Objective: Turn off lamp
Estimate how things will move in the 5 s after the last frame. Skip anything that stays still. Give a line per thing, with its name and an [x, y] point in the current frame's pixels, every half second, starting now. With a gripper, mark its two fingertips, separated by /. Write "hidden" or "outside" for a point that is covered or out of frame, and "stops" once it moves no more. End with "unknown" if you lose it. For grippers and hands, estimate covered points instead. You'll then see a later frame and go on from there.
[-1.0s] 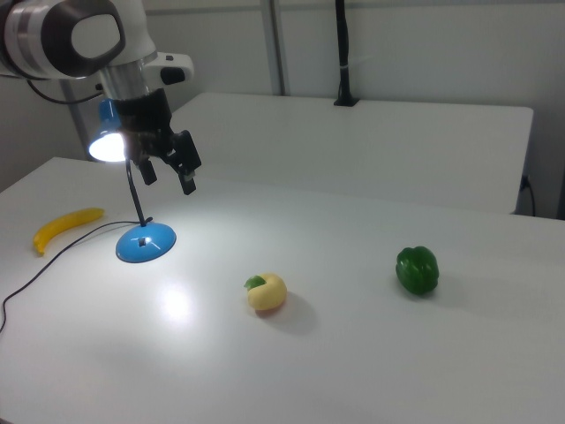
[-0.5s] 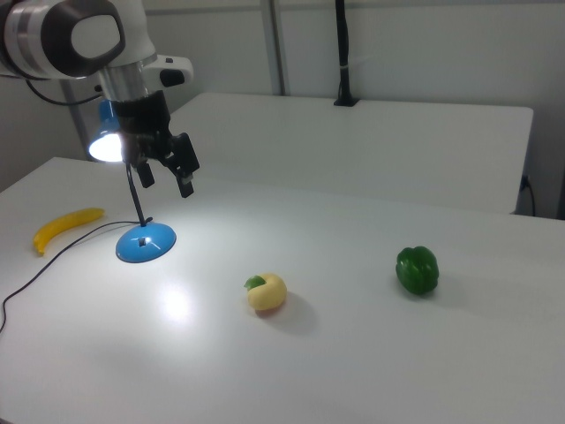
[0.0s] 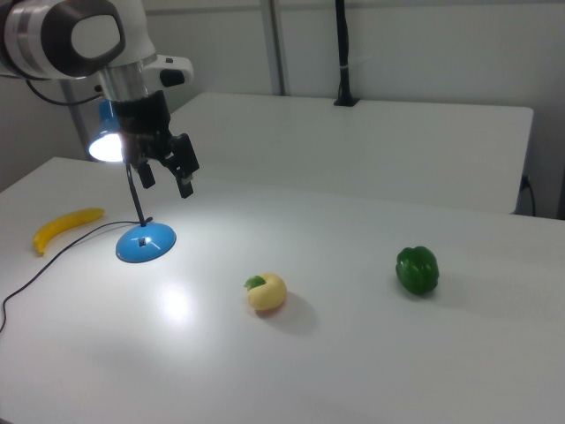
robot gripper: [149, 185]/[187, 195] [166, 198]/[173, 197] [158, 204]/[163, 203] [148, 210]/[153, 208] [144, 218]/[148, 216] [144, 227]/[148, 225] [144, 236]/[147, 235] [142, 241]/[145, 239] [140, 245]/[143, 244] stops

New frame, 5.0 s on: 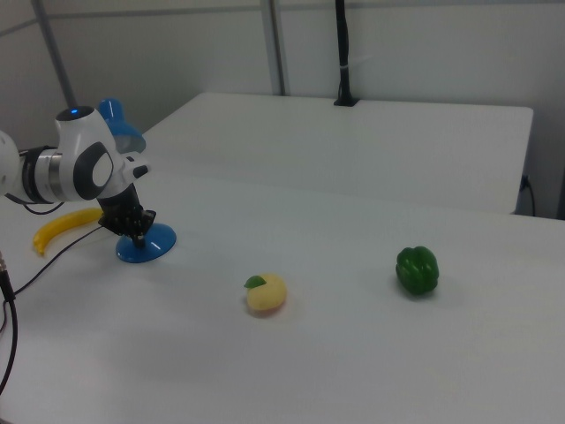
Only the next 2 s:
robot gripper: [139, 247]/[142, 246] [142, 255]/[146, 254] [150, 257]/[155, 256] [171, 234]/[176, 233] [171, 206]/[176, 204]

